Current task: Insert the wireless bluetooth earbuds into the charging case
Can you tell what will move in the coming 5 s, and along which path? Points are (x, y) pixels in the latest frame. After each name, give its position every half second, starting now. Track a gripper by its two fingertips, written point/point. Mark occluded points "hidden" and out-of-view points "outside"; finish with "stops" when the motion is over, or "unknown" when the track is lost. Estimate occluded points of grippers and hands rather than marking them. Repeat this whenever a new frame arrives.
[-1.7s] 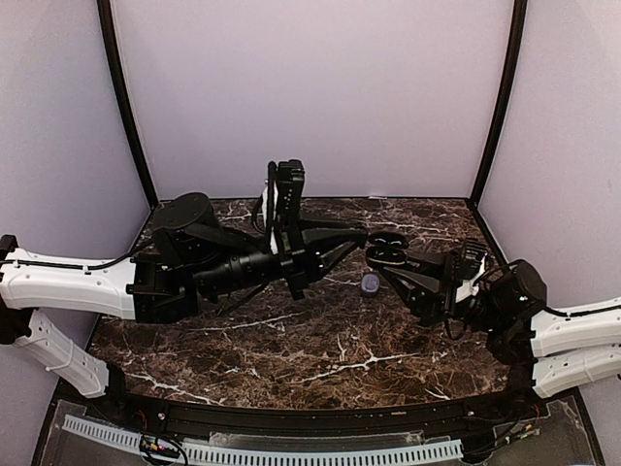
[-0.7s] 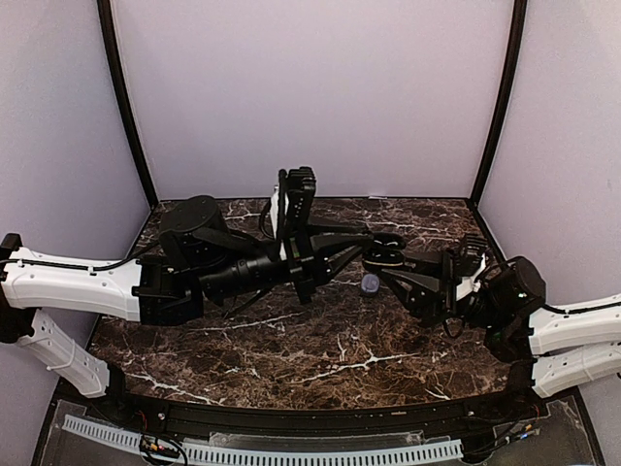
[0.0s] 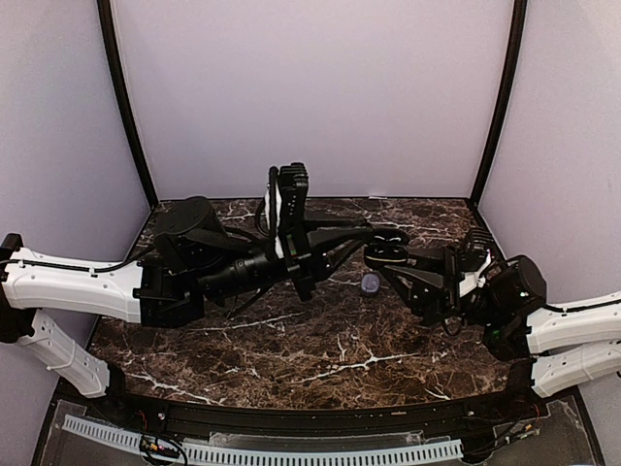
black charging case: (386, 248) (386, 248) (386, 249) (386, 248) (387, 247) (386, 247) (386, 248) (387, 246) (387, 244) (393, 240) (400, 236)
robot's left gripper: (367, 226)/(370, 233) (370, 232)/(373, 240) (369, 229)/(372, 236) (370, 231)/(373, 238) (370, 231)/(374, 238) (371, 231)/(374, 238) (372, 232)/(375, 240) (373, 235)/(376, 243) (369, 233)/(370, 233) (326, 224)/(348, 253) (259, 305)/(288, 332)
robot's right gripper: (384, 265)/(385, 252) (384, 264)/(385, 252) (383, 266)/(384, 253) (382, 267)/(383, 255) (384, 264)/(385, 251) (382, 266)/(383, 253) (383, 265)/(384, 253) (383, 263)/(385, 251) (384, 263)/(385, 250) (392, 232)/(397, 223) (406, 237)/(411, 231)

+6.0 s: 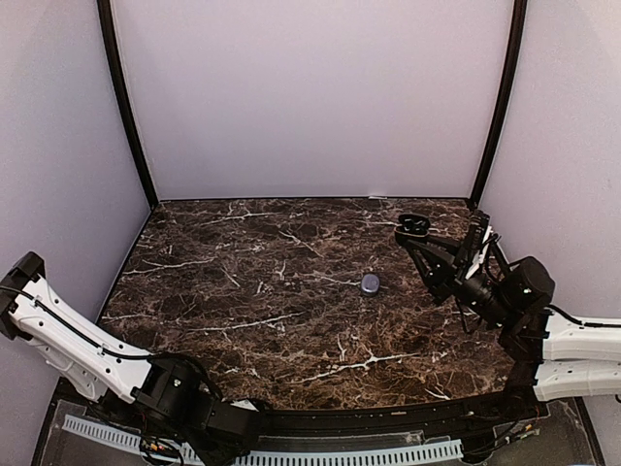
black charging case: (412, 228) (412, 228) (410, 231) (406, 229) (393, 224) (380, 219) (376, 219) stops
black earbud: hidden hidden hidden hidden hidden (362, 198) (364, 203) (366, 209) (368, 215) stops
robot's left gripper: (216, 447)/(230, 464) (223, 452)/(233, 464) (234, 450)/(238, 455) (308, 296)/(314, 300) (343, 205)/(349, 208) (353, 194)/(357, 196) (359, 201)/(362, 204) (362, 203)/(365, 205) (360, 212)/(363, 215) (356, 209)/(360, 211) (354, 211)/(357, 213)
robot's right gripper: (409, 241)/(413, 235) (409, 241)/(414, 235) (407, 243)/(412, 237) (402, 243)/(407, 235) (392, 243)/(396, 234) (376, 234)/(380, 226) (368, 232)/(371, 224) stops

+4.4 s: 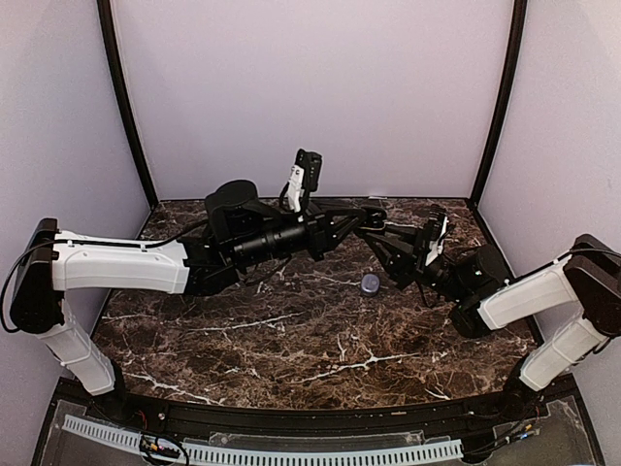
robot's left gripper: (358, 211)/(362, 213) (354, 211)/(358, 213) (349, 209)/(358, 215) (347, 213)/(364, 229) (337, 211)/(350, 236) (333, 224)/(342, 253) (335, 220)/(343, 248) (341, 217)/(350, 246) (344, 221)/(352, 246) stops

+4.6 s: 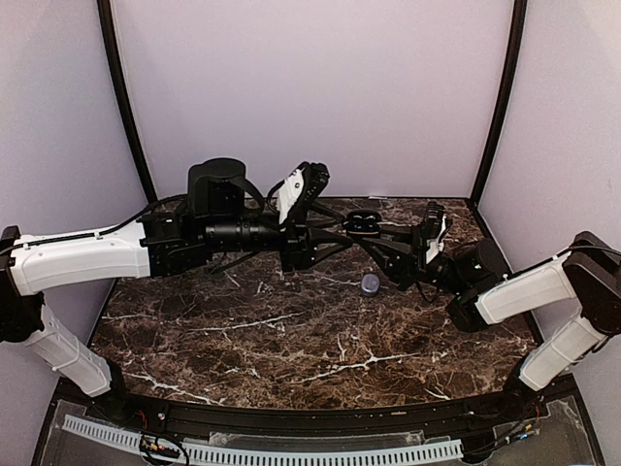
robot's left gripper: (344, 222)/(351, 245) (346, 230)/(352, 252) (336, 223)/(345, 247) (318, 206)/(330, 220) (327, 211)/(337, 226) (331, 216)/(340, 231) (340, 226)/(346, 241) (340, 226)/(345, 237) (342, 223)/(346, 229) (349, 227)/(353, 233) (348, 226)/(353, 234)

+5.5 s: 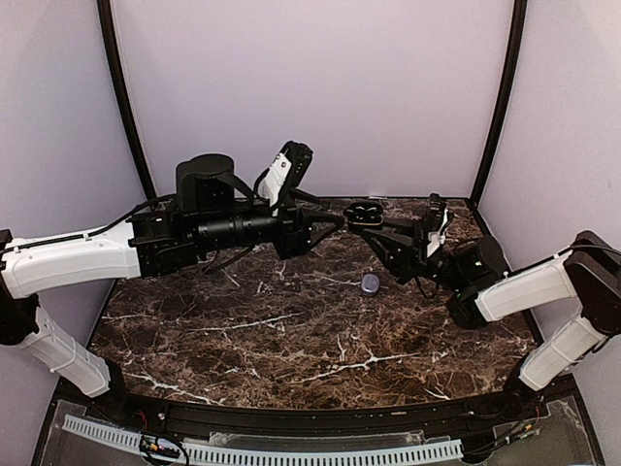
black charging case: (365, 216) (364, 217) (363, 220) (362, 221) (363, 218) (367, 206) (359, 220) (353, 232) (347, 253) (340, 263) (332, 281)
black earbud: (360, 213) (359, 215) (358, 217) (357, 218) (358, 215) (362, 203) (354, 217) (349, 230) (342, 252) (335, 263) (327, 281)
robot's left gripper: (329, 206)/(342, 222) (331, 213)/(340, 229) (342, 217)/(350, 235) (346, 218)/(354, 234) (347, 219)/(354, 232) (349, 215)/(358, 226) (320, 211)/(326, 236) (312, 234)/(309, 270) (305, 257)/(298, 292) (311, 266)/(302, 296) (317, 279)/(308, 304)
robot's right gripper: (364, 230)/(366, 221) (364, 232)/(365, 224) (362, 235)/(363, 226) (362, 236)/(363, 228) (362, 234)/(363, 225) (365, 220)/(368, 213) (360, 233)/(361, 224) (360, 243)/(356, 236) (355, 265)/(349, 260) (351, 269)/(345, 268) (344, 287)/(338, 286)

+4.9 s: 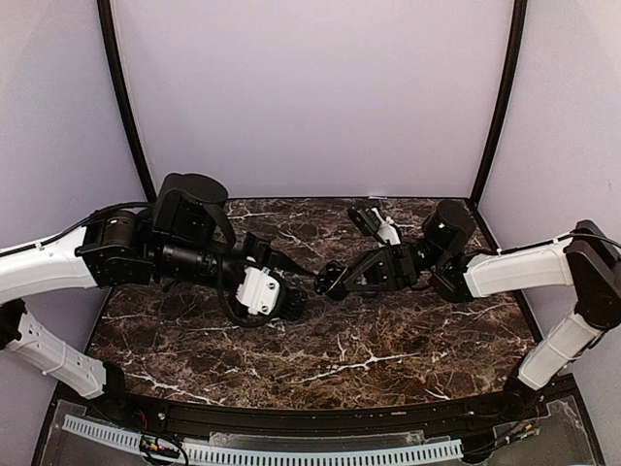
black charging case: (332, 281) (332, 285) (333, 287) (333, 289) (330, 288) (328, 292) (325, 298) (327, 291) (339, 253) (341, 244) (338, 249)
black earbud: (327, 281) (327, 284) (328, 286) (329, 288) hidden hidden hidden hidden (335, 249) (336, 244) (332, 250)
robot's left gripper: (315, 277)/(307, 303) (321, 289)/(314, 308) (320, 292)/(317, 299) (322, 293)/(318, 303) (327, 290)/(322, 304) (327, 294)/(320, 313) (327, 301)/(319, 320) (335, 276)/(328, 302) (285, 196)/(298, 269) (307, 216)/(325, 276) (304, 208)/(323, 265)
robot's right gripper: (344, 286)/(338, 286) (344, 291)/(338, 290) (345, 293)/(339, 293) (343, 295)/(337, 295) (340, 293)/(335, 293) (336, 301)/(330, 299) (335, 308)/(329, 306) (333, 310)/(328, 308) (352, 261)/(345, 256) (354, 255)/(347, 250) (350, 263)/(343, 258)

